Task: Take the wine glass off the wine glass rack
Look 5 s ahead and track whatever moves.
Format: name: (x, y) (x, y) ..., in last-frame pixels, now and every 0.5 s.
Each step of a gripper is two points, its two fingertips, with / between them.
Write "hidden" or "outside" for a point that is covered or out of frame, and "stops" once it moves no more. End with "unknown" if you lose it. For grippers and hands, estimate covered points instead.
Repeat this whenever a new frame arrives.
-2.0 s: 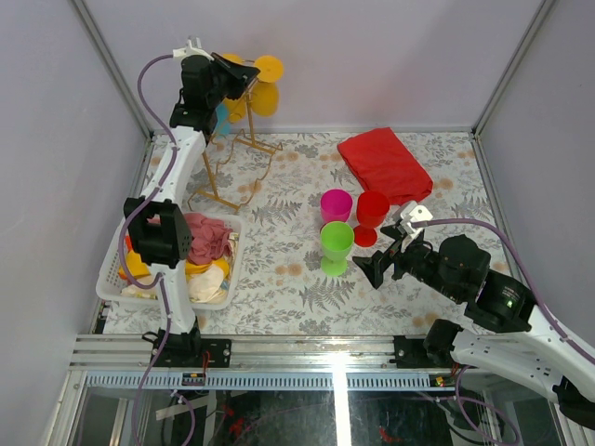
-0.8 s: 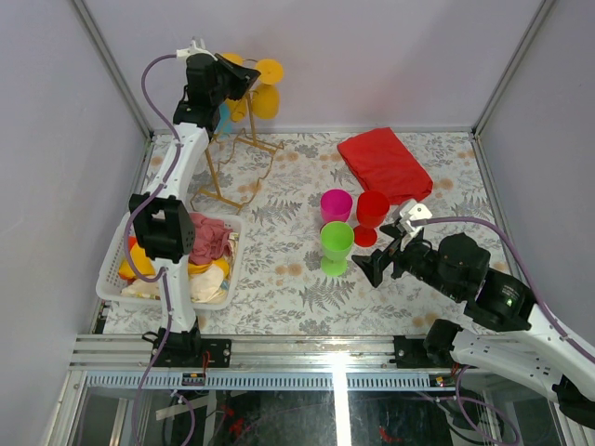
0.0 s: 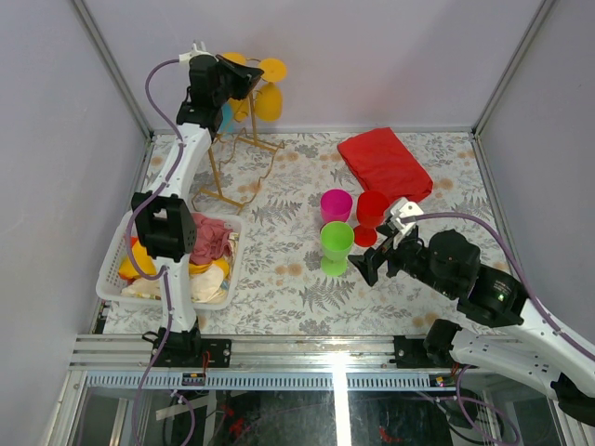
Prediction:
yellow wine glass: (270, 92) (268, 93) (271, 124) (279, 172) (286, 219) (289, 238) (291, 240) (294, 237) (299, 239) (305, 241) (308, 247)
robot's left gripper: (260, 70)/(260, 70) (259, 69)/(259, 69) (267, 75)/(267, 75) (291, 128)/(291, 128) (281, 224)/(281, 224) (283, 249)/(283, 249) (282, 255)/(282, 255) (299, 276)/(299, 278) (311, 275)/(312, 277) (311, 267)/(311, 269) (314, 276)/(314, 276)
robot's right gripper: (347, 255)/(373, 229) (346, 255)/(373, 229) (347, 255)/(374, 228) (355, 245)/(384, 224) (331, 255)/(349, 242) (302, 265)/(309, 260) (299, 264)/(299, 264) (302, 262)/(302, 262) (310, 266)/(310, 266) (313, 267)/(313, 267) (328, 254)/(341, 237)

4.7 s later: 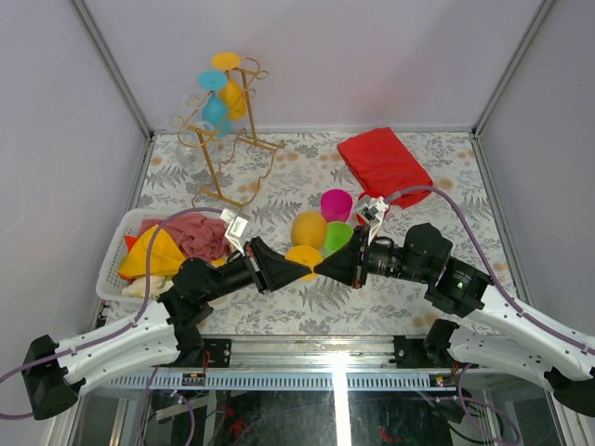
yellow wine glass: (307, 242) (308, 251) (309, 260) (312, 268) (321, 272) (330, 276) (360, 269) (384, 257) (381, 249) (377, 243) (375, 242)
robot's left gripper: (313, 268)/(313, 268) (313, 290)/(313, 290) (303, 316)/(303, 316) (300, 321)/(300, 321) (296, 317)/(295, 322) (291, 282)/(292, 316) (292, 274)/(297, 309) (290, 268)/(298, 299) (283, 260)/(296, 287) (281, 257)/(295, 282) (277, 253)/(293, 276)
robot's right gripper: (314, 268)/(314, 268) (343, 234)/(366, 218) (330, 230)/(347, 220) (322, 253)/(324, 244) (331, 260)/(331, 260) (341, 268)/(341, 268) (353, 272)/(353, 272) (376, 255)/(376, 255) (369, 244)/(369, 244) (368, 243)/(369, 243) (366, 240)/(367, 239)

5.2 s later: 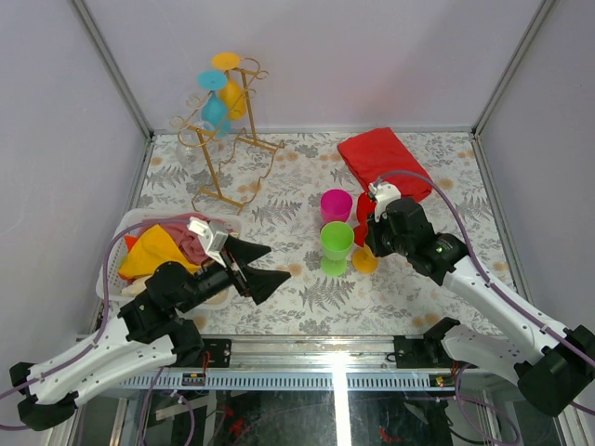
robot's left gripper: (276, 251)/(292, 274) (273, 243)/(293, 264) (266, 232)/(290, 250) (259, 231)/(284, 246) (254, 222)/(280, 236) (259, 173)/(293, 181) (170, 133)/(195, 120) (152, 131)/(167, 111) (164, 127)/(170, 115) (168, 123)/(170, 117) (168, 117)/(168, 116)
robot's right gripper: (366, 240)/(367, 239) (363, 240)/(370, 237) (363, 239)/(368, 237) (363, 238)/(368, 236) (358, 236)/(370, 232) (360, 228)/(379, 221) (356, 234)/(378, 224) stops

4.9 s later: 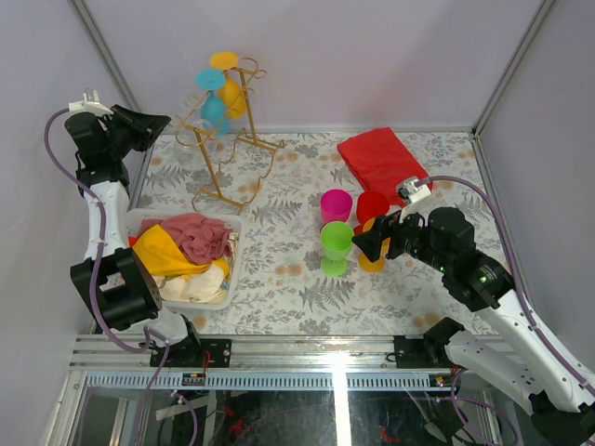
clear wine glass: (183, 142) (181, 142) (178, 141) (175, 141) (178, 141) (176, 138) (174, 133) (168, 131) (164, 133) (165, 162) (175, 194)
robot's left gripper: (168, 117)/(168, 116) (166, 116)/(166, 115) (164, 111)/(164, 109) (165, 109)/(165, 109) (168, 113)/(169, 112) (169, 107)/(169, 107) (164, 101)/(164, 101) (159, 102)/(159, 102) (151, 99)/(151, 99) (131, 109)/(131, 109) (177, 175)/(177, 175)

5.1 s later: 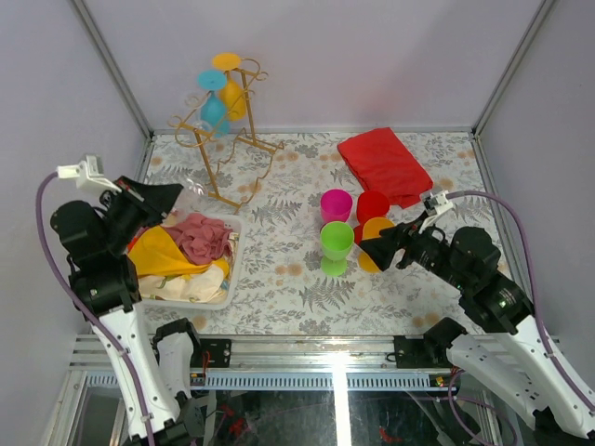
clear wine glass: (182, 202) (226, 228) (285, 259) (293, 256) (294, 255) (292, 251) (293, 243) (293, 241) (292, 235) (294, 243) (299, 256)
robot's left gripper: (184, 183)/(184, 183) (232, 213)/(232, 213) (293, 251)/(293, 251) (304, 250)/(304, 250) (293, 254)/(295, 258) (295, 259)/(297, 260) (296, 261)/(298, 264) (300, 262)/(302, 264) (300, 266)/(300, 267) (291, 289)/(291, 289) (287, 313)/(287, 313)
robot's right gripper: (358, 241)/(378, 231) (347, 246)/(362, 236) (328, 251)/(337, 245) (308, 265)/(310, 261) (305, 262)/(305, 262) (299, 262)/(299, 262) (301, 256)/(301, 256) (302, 256)/(302, 256) (308, 256)/(312, 246) (330, 209)/(347, 203) (321, 221)/(327, 212)

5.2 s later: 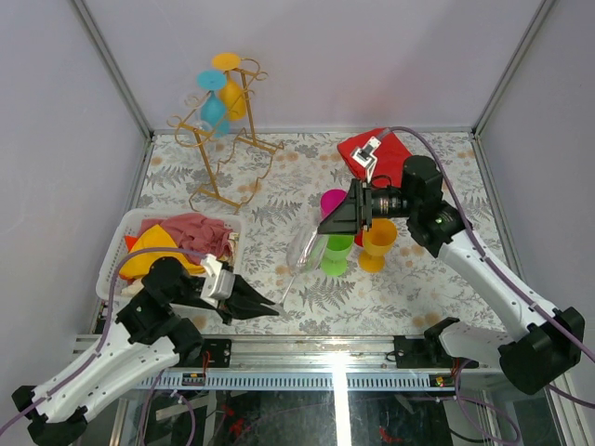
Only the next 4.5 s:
clear wine glass: (300, 262) (304, 267) (308, 276) (310, 278) (312, 274) (314, 274) (320, 283) (332, 286) (330, 283) (326, 281)
robot's left gripper: (283, 314)/(283, 315) (283, 317)/(283, 317) (282, 323)/(282, 324) (283, 304)/(281, 318) (285, 294)/(283, 324) (275, 286)/(275, 320) (265, 253)/(280, 279) (263, 243)/(283, 260) (245, 239)/(265, 255) (246, 239)/(267, 254)
robot's right gripper: (318, 229)/(320, 225) (323, 244)/(321, 239) (318, 258)/(318, 257) (324, 262)/(323, 262) (322, 265)/(322, 265) (324, 260)/(325, 260) (322, 284)/(322, 283) (328, 293)/(329, 292) (324, 285)/(325, 284) (324, 285)/(325, 284)

